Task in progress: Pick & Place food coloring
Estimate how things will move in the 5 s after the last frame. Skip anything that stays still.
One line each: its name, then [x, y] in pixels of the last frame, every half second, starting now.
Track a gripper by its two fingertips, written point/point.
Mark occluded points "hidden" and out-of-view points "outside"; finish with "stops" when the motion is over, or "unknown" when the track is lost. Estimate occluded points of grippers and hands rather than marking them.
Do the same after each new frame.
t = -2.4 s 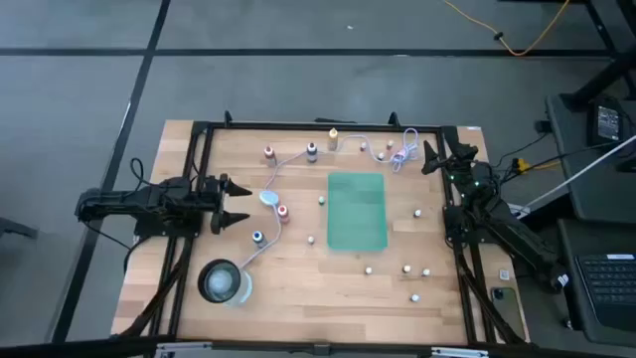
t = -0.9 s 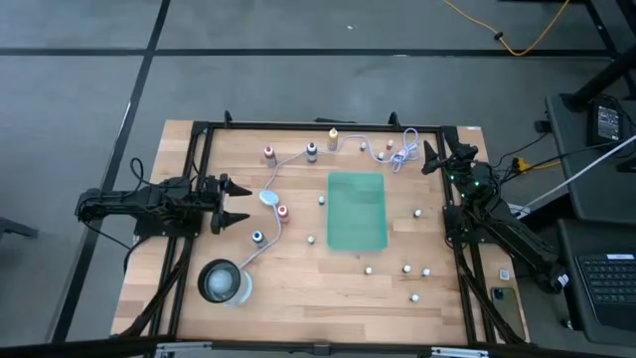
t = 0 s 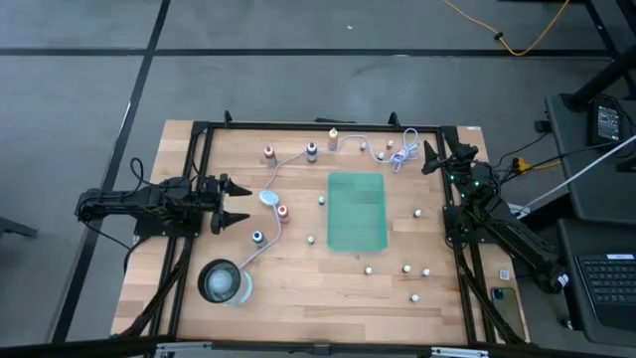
robot's left gripper: [253, 193]/[251, 215] [253, 193]/[251, 215] [253, 193]/[251, 215] [253, 193]/[251, 215] [253, 193]/[251, 214] [253, 192]/[251, 213] [248, 178]/[249, 199] [257, 163]/[261, 187] [284, 149]/[293, 176] [311, 162]/[319, 190] [317, 196]/[319, 224]

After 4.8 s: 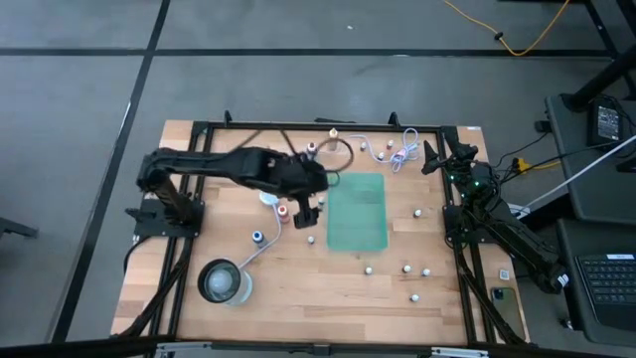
robot's left gripper: [316, 181]/[321, 209] [317, 207]/[317, 234] [314, 212]/[313, 238] [314, 215]/[313, 240] [313, 222]/[313, 246] [313, 225]/[313, 244] [311, 229]/[311, 239] [310, 233]/[310, 237] [311, 231]/[311, 236] [309, 226]/[309, 230] [324, 222]/[325, 226]

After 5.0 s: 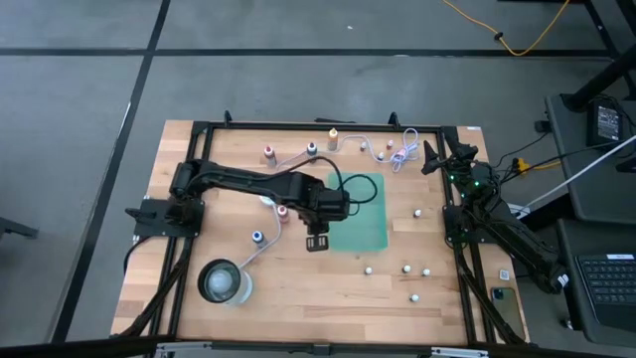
robot's left gripper: [324, 222]/[325, 226] [336, 223]/[337, 227] [333, 229]/[334, 233] [333, 235]/[333, 240] [333, 236]/[333, 242] [334, 233]/[335, 243] [337, 221]/[338, 232] [327, 195]/[327, 209] [328, 183]/[327, 200] [317, 182]/[316, 200] [313, 188]/[311, 205]

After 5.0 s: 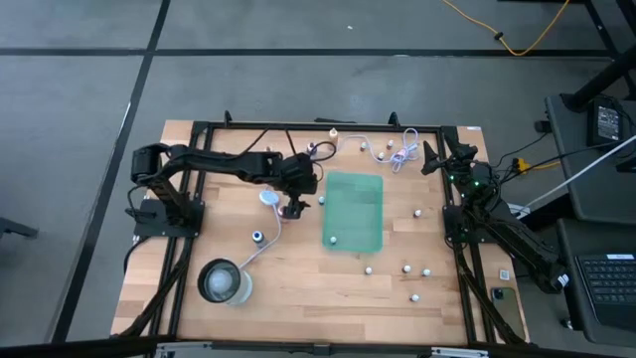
robot's left gripper: [313, 188]/[311, 205] [317, 192]/[315, 208] [324, 192]/[322, 207] [326, 193]/[324, 208] [325, 197]/[324, 203] [321, 196]/[321, 200] [314, 188]/[314, 192] [305, 197]/[304, 201] [326, 205]/[326, 209] [345, 223]/[345, 227] [352, 231]/[352, 235]

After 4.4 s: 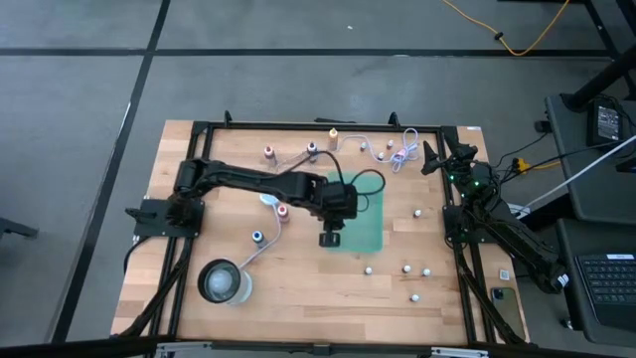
robot's left gripper: [344, 219]/[344, 223] [352, 230]/[352, 234] [350, 236]/[351, 240] [347, 234]/[348, 238] [346, 238]/[346, 241] [346, 237]/[346, 242] [346, 237]/[346, 243] [344, 233]/[344, 240] [349, 219]/[349, 227] [335, 171]/[344, 188] [299, 130]/[311, 143]

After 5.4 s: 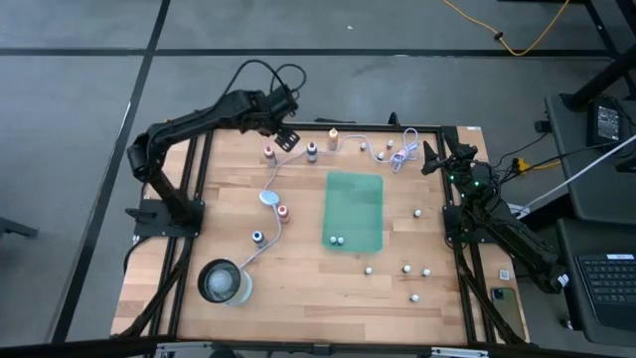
robot's left gripper: [272, 123]/[284, 134] [266, 130]/[279, 138] [264, 145]/[277, 152] [267, 148]/[278, 155] [270, 151]/[276, 155] [268, 148]/[274, 151] [258, 148]/[264, 152] [273, 155]/[277, 160] [301, 153]/[305, 159] [326, 156]/[330, 161] [335, 167]/[339, 173]

